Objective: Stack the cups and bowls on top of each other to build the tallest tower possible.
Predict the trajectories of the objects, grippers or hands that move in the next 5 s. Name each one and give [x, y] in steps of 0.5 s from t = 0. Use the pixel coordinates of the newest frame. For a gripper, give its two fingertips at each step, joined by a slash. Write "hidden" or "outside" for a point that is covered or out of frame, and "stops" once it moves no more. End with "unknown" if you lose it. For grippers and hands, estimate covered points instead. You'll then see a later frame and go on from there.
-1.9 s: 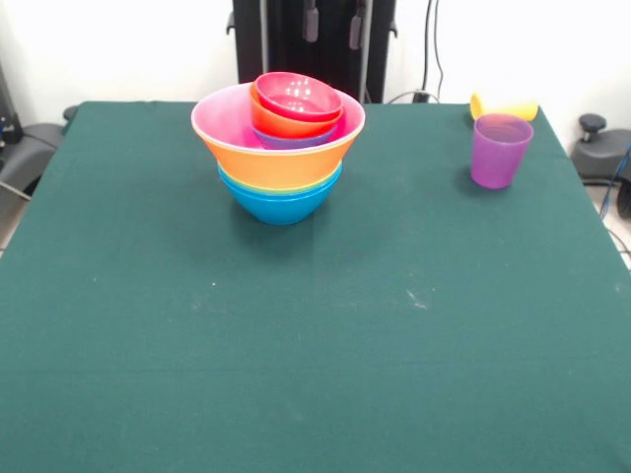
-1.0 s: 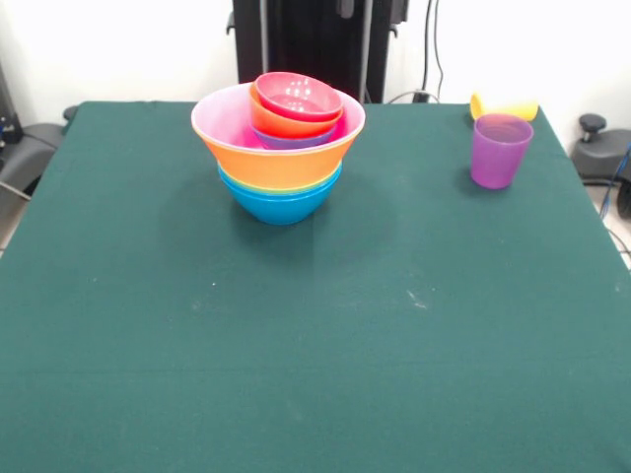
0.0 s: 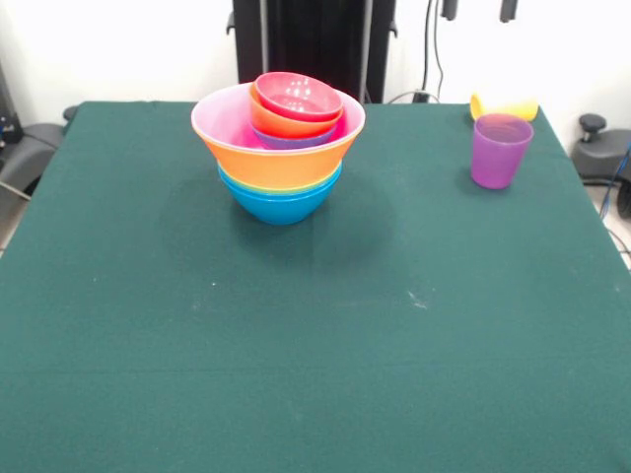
gripper: [505, 21]/[462, 19] [518, 38]/[477, 36] [490, 55]/[451, 52] [479, 74]/[441, 69] [481, 94]/[445, 89] [473, 97]/[437, 92] [474, 97]/[437, 92] [482, 98]/[446, 93] [485, 107]/[450, 102] [487, 117]/[451, 112] [494, 121]/[460, 116]

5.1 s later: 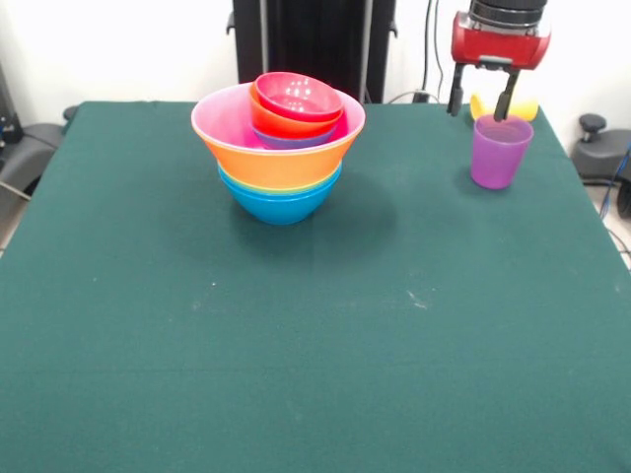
gripper: [495, 121]/[461, 116] [504, 122]/[470, 117] [496, 133]/[463, 129] [485, 141]/[453, 136] [469, 147]/[438, 141] [466, 153]/[435, 147] [475, 147]/[443, 142] [502, 123]/[466, 117] [512, 105]/[474, 100] [513, 103]/[475, 98] [514, 99]/[476, 95]

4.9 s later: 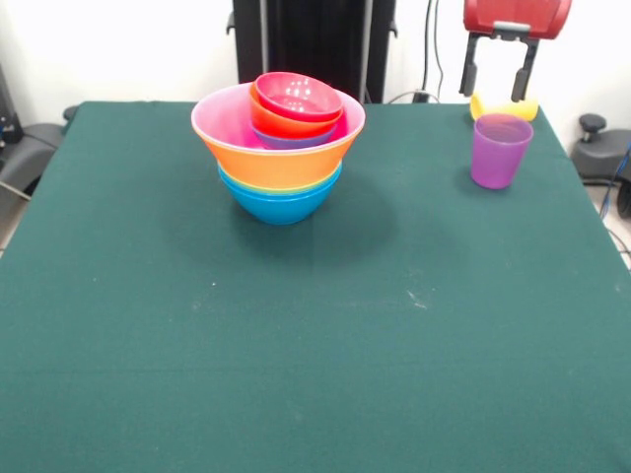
gripper: [513, 101]/[475, 96] [511, 98]/[474, 93] [508, 96]/[472, 91] [513, 94]/[476, 90] [524, 91]/[488, 87] [518, 88]/[483, 83] [514, 89]/[479, 85] [513, 96]/[479, 92] [505, 104]/[471, 99] [499, 110]/[467, 105] [491, 132]/[460, 127]

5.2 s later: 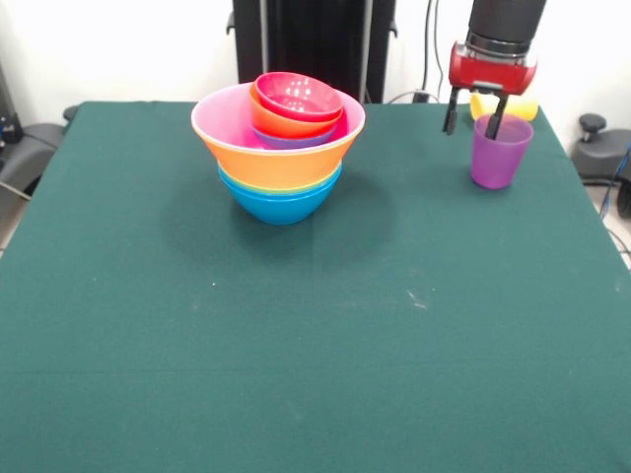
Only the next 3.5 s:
purple plastic cup: [500, 151] [500, 151] [500, 151] [493, 148] [495, 147] [499, 144] [510, 109] [517, 48]
gripper: [486, 140]/[456, 135] [484, 141]/[454, 136] [481, 144]/[452, 138] [475, 151]/[447, 145] [471, 152]/[471, 152] [469, 153]/[469, 153] [484, 124]/[484, 124] [488, 49]/[488, 49]

